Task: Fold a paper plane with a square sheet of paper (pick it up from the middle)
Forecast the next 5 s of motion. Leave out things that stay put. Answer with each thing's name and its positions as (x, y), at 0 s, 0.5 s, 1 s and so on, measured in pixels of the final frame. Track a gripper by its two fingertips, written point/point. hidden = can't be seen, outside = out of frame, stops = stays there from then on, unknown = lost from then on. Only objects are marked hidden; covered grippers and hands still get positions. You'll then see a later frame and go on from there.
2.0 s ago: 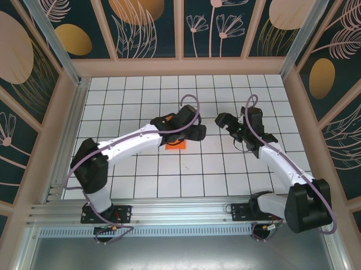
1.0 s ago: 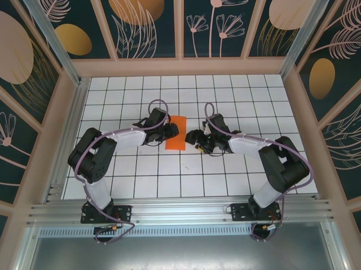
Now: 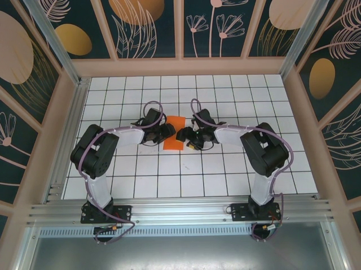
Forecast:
orange folded paper: (174, 133) (174, 133) (176, 134) (180, 139) (182, 144) stops
robot's left gripper: (166, 137)/(173, 132) (167, 137)/(173, 132) (166, 138)/(174, 133) (169, 138)/(176, 133) (175, 140)/(180, 136) (174, 142)/(179, 139) (174, 142)/(179, 140) (174, 142)/(178, 140) (174, 133)/(180, 130) (174, 136)/(178, 133) (174, 136)/(178, 133)
robot's right gripper: (177, 140)/(187, 145) (174, 143)/(182, 147) (181, 148)/(181, 148) (189, 156)/(189, 156) (190, 159)/(192, 160) (189, 156)/(191, 157) (185, 152)/(185, 152) (179, 149)/(179, 149) stops

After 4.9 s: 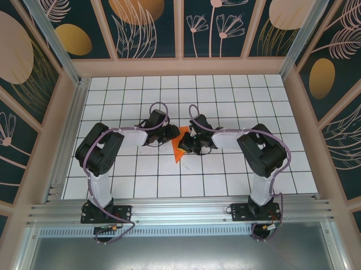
robot's left gripper: (174, 136)/(178, 133) (174, 136)/(178, 133) (174, 136)/(179, 133) (174, 136)/(179, 133) (173, 134)/(178, 132) (168, 139)/(173, 136) (170, 143)/(172, 142) (174, 154)/(175, 153) (175, 156)/(176, 155) (175, 158)/(176, 158) (174, 160)/(175, 159)

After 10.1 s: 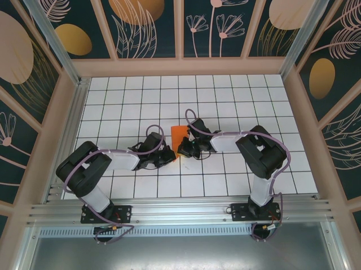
robot's left gripper: (174, 158)/(175, 157) (175, 158)/(175, 158) (174, 158)/(174, 158) (174, 158)/(174, 158) (174, 158)/(174, 158) (174, 158)/(174, 158) (174, 158)/(174, 158) (174, 158)/(174, 158) (176, 152)/(177, 151) (180, 152)/(181, 151) (177, 157)/(179, 156)
robot's right gripper: (179, 153)/(179, 153) (179, 153)/(179, 153) (185, 147)/(185, 147) (193, 135)/(193, 135) (181, 142)/(181, 143) (182, 149)/(183, 149) (196, 138)/(196, 138) (185, 146)/(185, 146) stops

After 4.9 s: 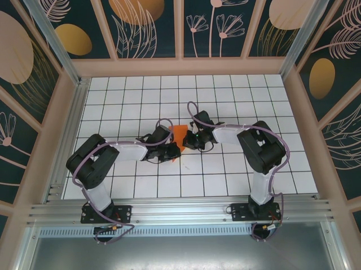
orange folded paper: (180, 140) (180, 140) (180, 140) (179, 140) (179, 140) (179, 140) (179, 140) (179, 140) (180, 140) (183, 140) (189, 142)
robot's left gripper: (178, 155)/(180, 155) (173, 162)/(175, 161) (170, 145)/(173, 144) (174, 144)/(177, 143) (174, 145)/(175, 145) (172, 146)/(172, 146) (172, 146)/(173, 146) (172, 146)/(173, 146) (172, 146)/(173, 146) (175, 142)/(180, 140) (183, 154)/(187, 153)
robot's right gripper: (184, 146)/(184, 146) (184, 146)/(184, 146) (183, 142)/(186, 143) (192, 133)/(199, 136) (192, 134)/(199, 137) (187, 139)/(192, 142) (186, 140)/(191, 143) (185, 139)/(189, 142) (184, 141)/(186, 143) (189, 142)/(189, 143) (195, 146)/(195, 146)

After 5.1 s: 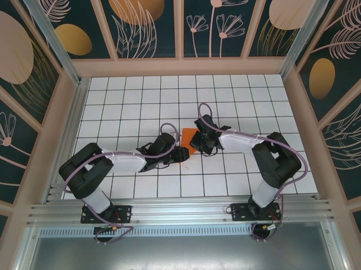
robot's left gripper: (184, 155)/(189, 154) (182, 154)/(188, 154) (183, 157)/(187, 157) (183, 158)/(187, 158) (181, 157)/(187, 158) (183, 156)/(189, 158) (183, 158)/(187, 160) stops
robot's right gripper: (194, 146)/(195, 147) (192, 148)/(192, 148) (191, 147)/(192, 147) (191, 147)/(191, 148) (191, 147)/(192, 148) (192, 148)/(193, 149) (193, 148)/(193, 148) (191, 140)/(199, 147) (199, 139)/(203, 142) (197, 145)/(200, 147) (193, 144)/(196, 145)

